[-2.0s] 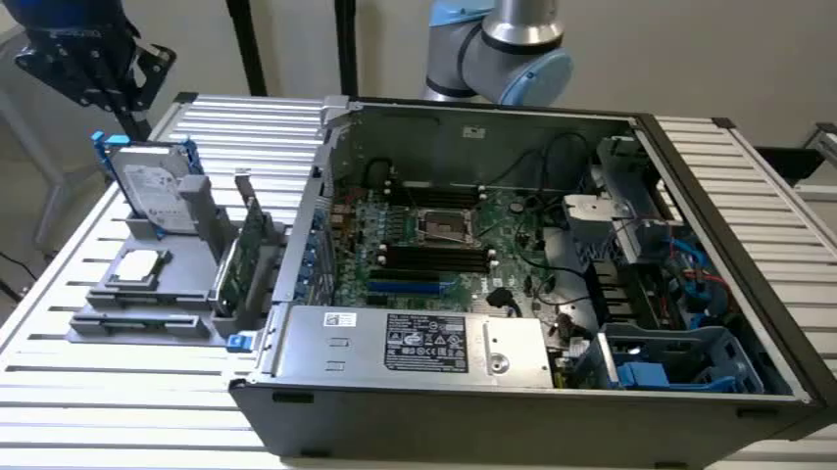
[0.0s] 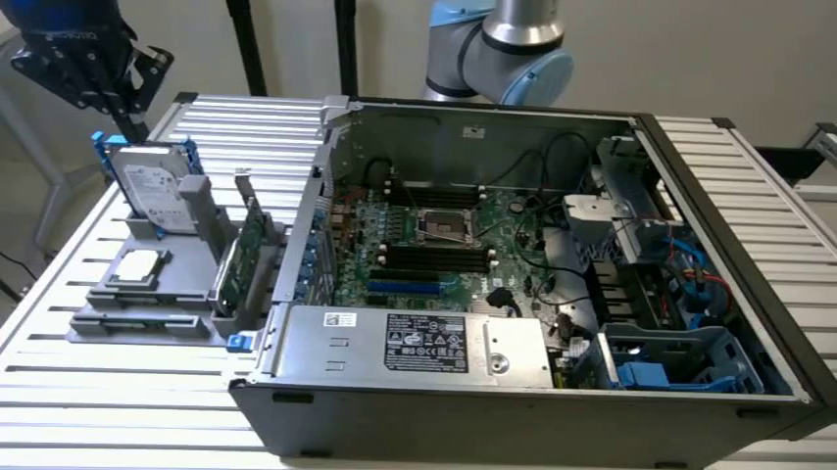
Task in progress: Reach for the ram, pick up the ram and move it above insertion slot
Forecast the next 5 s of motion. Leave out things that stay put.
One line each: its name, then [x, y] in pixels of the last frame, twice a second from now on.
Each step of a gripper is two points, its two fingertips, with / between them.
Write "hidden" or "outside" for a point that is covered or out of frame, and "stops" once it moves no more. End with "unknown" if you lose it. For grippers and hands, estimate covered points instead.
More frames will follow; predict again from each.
gripper: [142, 139]/[142, 139] [132, 153]/[132, 153] [119, 167]/[119, 167] [108, 178]/[107, 178] [98, 188]/[97, 188] [90, 199]/[89, 199] [85, 208]/[85, 208] [84, 210]/[84, 210] stops

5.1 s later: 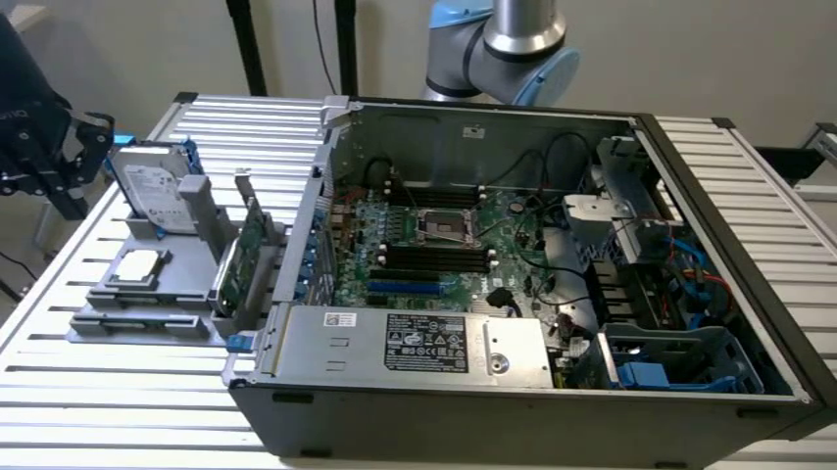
gripper: [81, 214]/[80, 214] [80, 216]/[79, 216] [78, 217]/[77, 217] [76, 218]/[76, 218] [77, 219]/[76, 219] [81, 221]/[80, 222] [82, 223]/[81, 224] [82, 225]/[81, 226] [82, 227]/[81, 227] [83, 229]/[82, 229] [86, 232]/[86, 232]

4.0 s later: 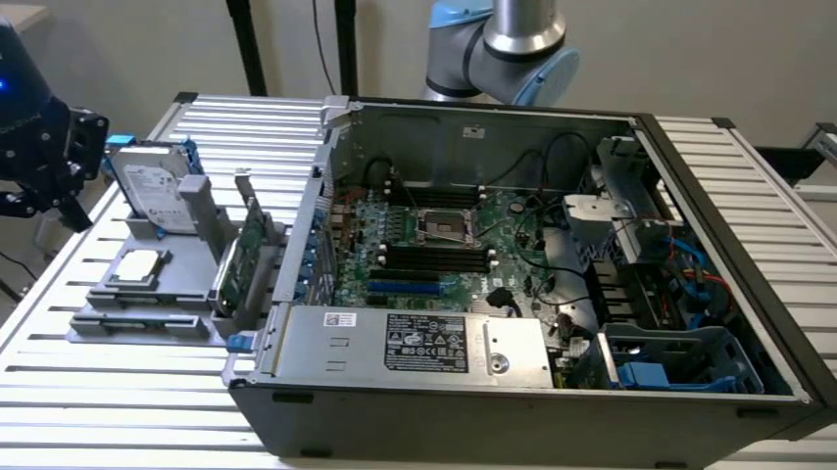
gripper: [82, 227]/[81, 227] [83, 229]/[82, 229] [86, 232]/[86, 232] [90, 234]/[90, 234] [93, 235]/[93, 236] [94, 236]/[93, 236] [94, 236]/[94, 236] [95, 236]/[94, 236] [99, 227]/[89, 245] [105, 228]/[90, 255] [108, 234]/[94, 261]

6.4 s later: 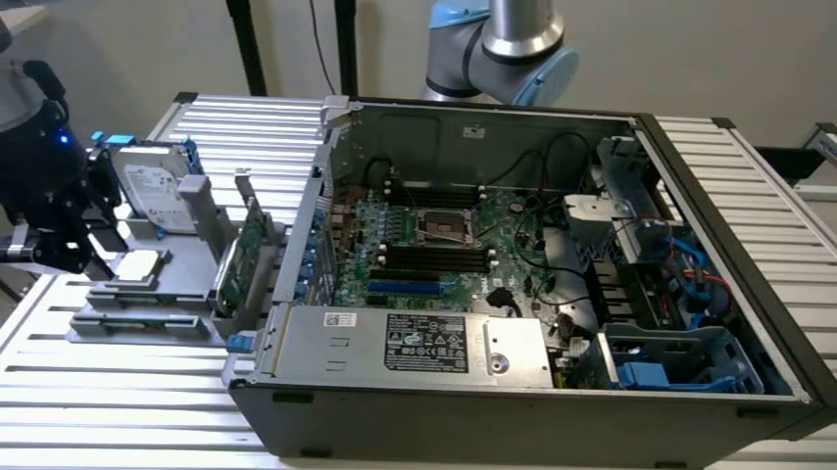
gripper: [118, 252]/[105, 279] [121, 259]/[109, 285] [124, 266]/[112, 292] [127, 272]/[115, 298] [131, 277]/[119, 304] [134, 283]/[122, 309] [137, 288]/[126, 314] [140, 293]/[129, 319] [143, 298]/[133, 323] [146, 302]/[136, 328] [149, 307]/[139, 332]

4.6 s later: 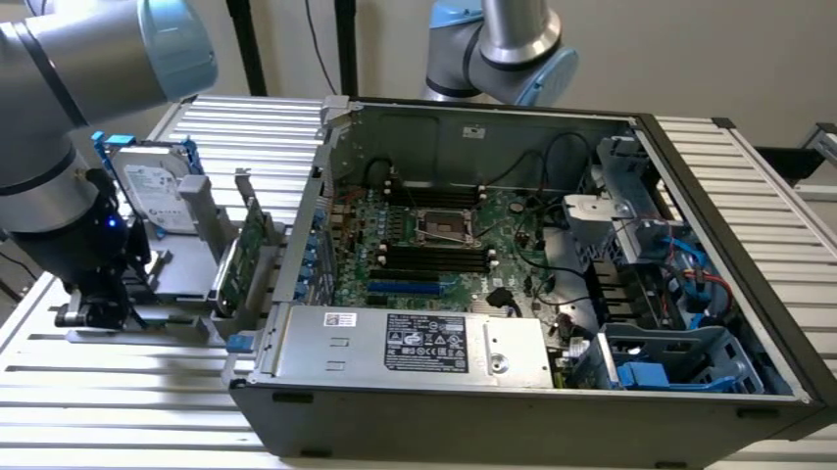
green RAM stick: [136, 324] [136, 324] [136, 324] [136, 324] [135, 322] [134, 320] [133, 318] [127, 311] [119, 301] [111, 290] [105, 276]
gripper: [147, 303]/[136, 329] [149, 308]/[140, 333] [151, 310]/[141, 335] [150, 314]/[143, 331] [148, 321]/[146, 325] [147, 321]/[146, 324] [146, 320]/[145, 323] [141, 313]/[140, 316] [133, 302]/[131, 305] [125, 290]/[124, 293] [120, 277]/[119, 280]

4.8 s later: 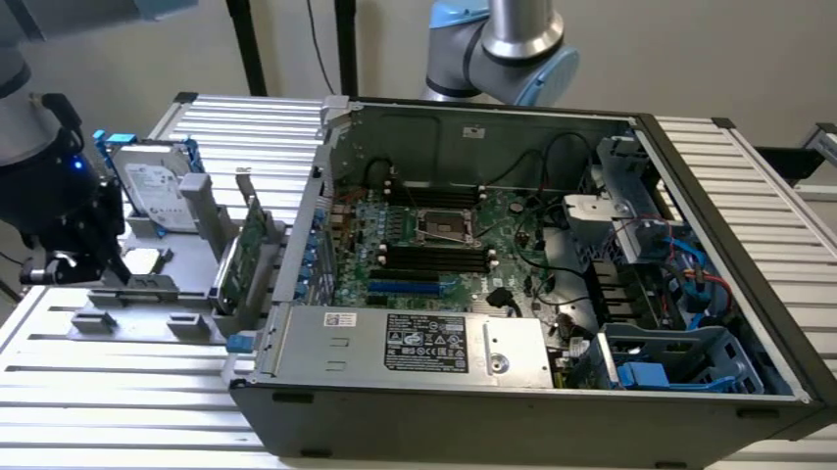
green RAM stick: [105, 282] [106, 268] [116, 253] [129, 239] [145, 226] [162, 214] [179, 203] [200, 198] [226, 194] [253, 190] [276, 187]
gripper: [121, 282]/[120, 285] [121, 269]/[120, 272] [132, 254]/[130, 257] [146, 239]/[145, 242] [163, 224]/[162, 227] [183, 211]/[182, 214] [202, 202]/[201, 205] [223, 197]/[223, 200] [249, 194]/[248, 197] [277, 191]/[276, 194] [304, 186]/[303, 189]

